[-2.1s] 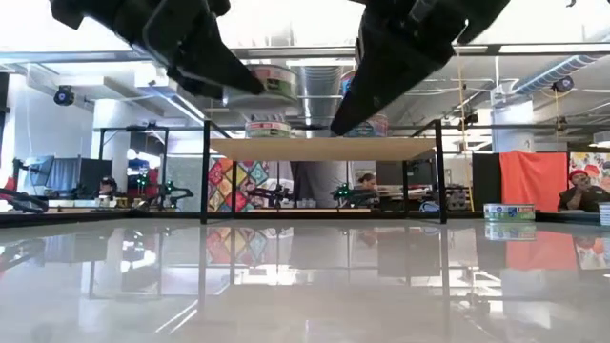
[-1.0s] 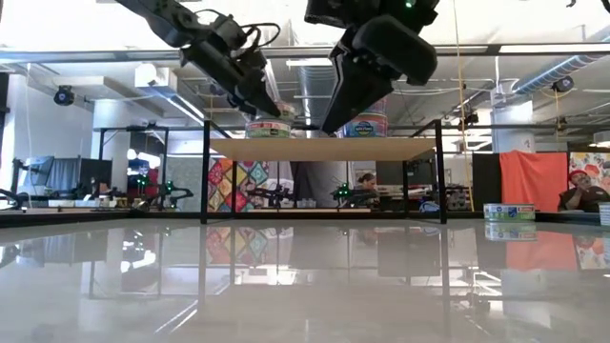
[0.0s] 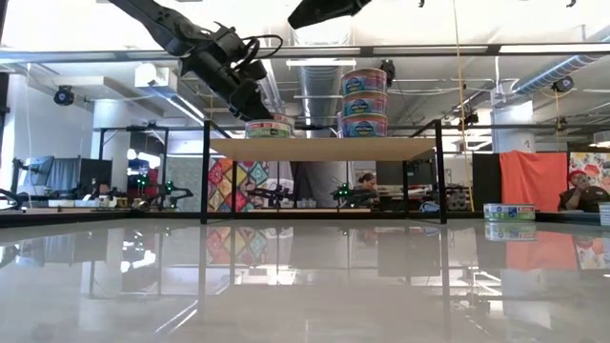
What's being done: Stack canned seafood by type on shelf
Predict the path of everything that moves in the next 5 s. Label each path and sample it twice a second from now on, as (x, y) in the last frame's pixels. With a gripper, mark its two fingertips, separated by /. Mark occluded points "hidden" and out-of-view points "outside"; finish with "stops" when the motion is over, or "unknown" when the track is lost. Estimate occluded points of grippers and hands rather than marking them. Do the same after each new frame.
robot's left gripper: (272, 128)/(276, 125) (271, 126)/(273, 121) (273, 123)/(271, 121) (276, 132)/(276, 129) (275, 134)/(277, 128) (275, 134)/(279, 127) (274, 134)/(278, 127) (274, 134)/(277, 126) (273, 134)/(276, 128) (271, 126)/(272, 119) (266, 120)/(267, 114)
robot's right gripper: (293, 22)/(294, 24) (282, 21)/(286, 21) (269, 40)/(271, 36) (275, 83)/(275, 82) (278, 103)/(279, 102) (276, 115)/(276, 115) (278, 118)/(278, 118) (280, 123)/(280, 123) stops

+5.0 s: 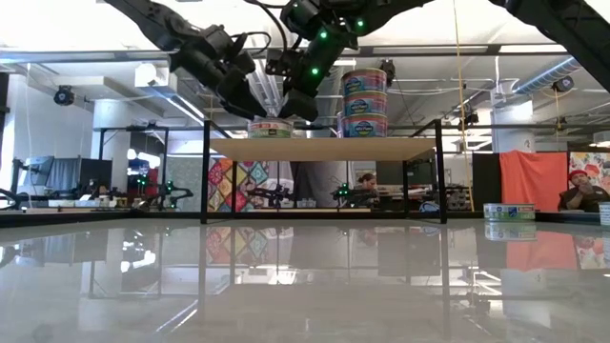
green tuna can: (608, 213) (608, 213) (608, 213) (608, 213) (608, 213) (608, 213) (591, 216) (574, 219) (536, 221) (464, 222) (408, 223)
robot's left gripper: (266, 120)/(267, 114) (264, 123)/(265, 121) (257, 99)/(259, 96) (253, 62)/(244, 49) (243, 40)/(220, 12) (211, 57)/(165, 14) (204, 111)/(166, 76) (219, 123)/(199, 100) (217, 127)/(196, 105) (204, 138)/(176, 115) (212, 145)/(189, 123)
robot's right gripper: (281, 125)/(281, 125) (279, 124)/(279, 124) (270, 106)/(270, 105) (268, 31)/(268, 31) outside (467, 66)/(467, 66) outside outside (505, 158)/(505, 158) outside (473, 185)/(473, 185)

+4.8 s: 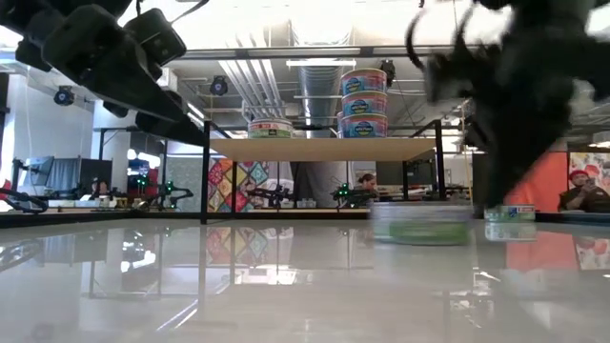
green tuna can: (421, 223) (387, 223) (357, 223) (339, 223) (321, 223) (318, 223) (315, 222) (312, 222) (308, 205) (265, 129) (244, 89)
robot's left gripper: (205, 143)/(180, 119) (220, 167)/(200, 147) (218, 189)/(201, 178) (174, 195)/(149, 185) (180, 179)/(155, 158) (215, 202)/(191, 192) (279, 232)/(267, 233) (305, 230)/(295, 239) (312, 228)/(307, 230) (255, 150)/(239, 124) (237, 78)/(236, 58)
robot's right gripper: (495, 200)/(494, 200) (467, 193)/(467, 193) (436, 199)/(436, 199) (383, 195)/(383, 195) (372, 174)/(371, 174) (404, 184)/(398, 181) (389, 201)/(383, 193) (359, 218)/(353, 207) (358, 217)/(350, 205) (346, 140)/(339, 139) (290, 37)/(290, 40)

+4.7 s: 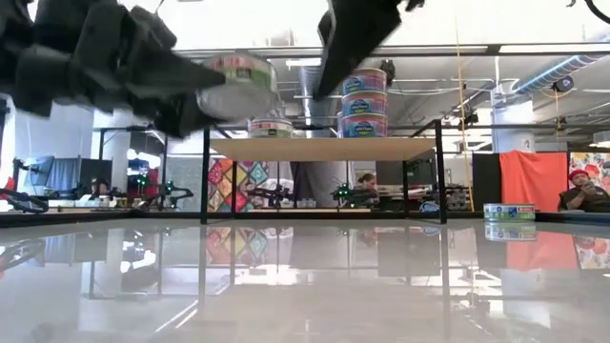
green tuna can: (238, 87) (249, 90) (259, 94) (265, 101) (267, 111) (269, 113) stops
robot's left gripper: (238, 115)/(221, 84) (242, 76)/(246, 61) (254, 100)/(263, 90) (260, 117)/(268, 107) (261, 123)/(269, 114) (260, 124)/(268, 115) (259, 123)/(267, 113) (247, 114)/(258, 108) (236, 114)/(248, 111) (235, 129)/(248, 129) (231, 123)/(244, 124)
robot's right gripper: (328, 88)/(322, 94) (274, 30)/(279, 32) (267, 48)/(274, 49) (267, 82)/(267, 82) (267, 101)/(267, 101) (269, 105)/(269, 105) (273, 110)/(273, 110) (279, 87)/(279, 87) (296, 101)/(296, 101) (291, 106)/(291, 106) (297, 99)/(297, 99)

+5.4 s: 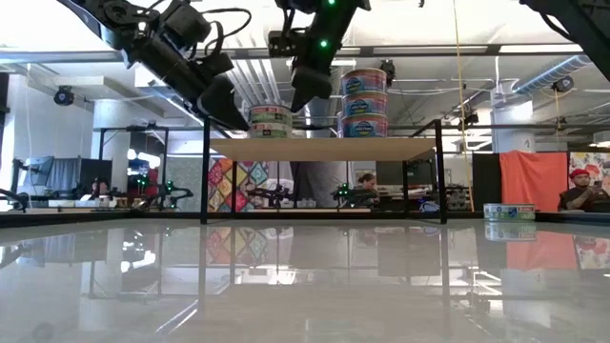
robot's left gripper: (236, 128)/(248, 129) (236, 120)/(246, 120) (236, 57)/(235, 39) (227, 21)/outside (235, 22)/outside (236, 23)/outside (234, 28)/outside (229, 44)/(223, 16) (214, 76)/(211, 51) (207, 90)/(205, 68) (206, 93)/(203, 74)
robot's right gripper: (293, 110)/(293, 110) (291, 100)/(291, 100) (286, 43)/(286, 43) (333, 13)/(333, 13) (474, 78)/(474, 78) (563, 144)/(562, 144) (559, 161)/(558, 160) (548, 160)/(548, 160) (546, 153)/(545, 146) (556, 156)/(559, 150) (522, 168)/(523, 168)

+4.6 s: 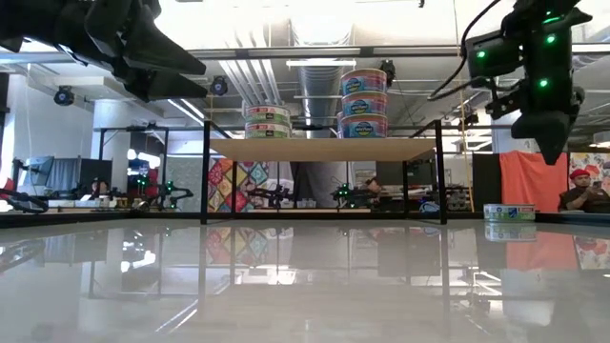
green tuna can: (509, 212) (509, 212) (509, 212) (508, 212) (509, 214) (500, 216) (451, 220) (423, 225) (423, 225) (423, 225) (373, 226)
robot's left gripper: (207, 92)/(204, 70) (206, 94)/(203, 74) (206, 93)/(202, 75) (209, 84)/(204, 65) (209, 73)/(206, 52) (213, 55)/(205, 28) (211, 44)/outside (207, 36)/outside (211, 69)/(178, 30) (219, 154)/(201, 129) (218, 203)/(213, 189)
robot's right gripper: (552, 160)/(555, 155) (522, 171)/(522, 171) (509, 179)/(509, 179) (502, 194)/(503, 194) (506, 212)/(506, 213) (498, 209)/(499, 210) (455, 214)/(455, 214) (401, 97)/(401, 98) (487, 103)/(487, 103) (511, 162)/(511, 162) (438, 182)/(439, 182)

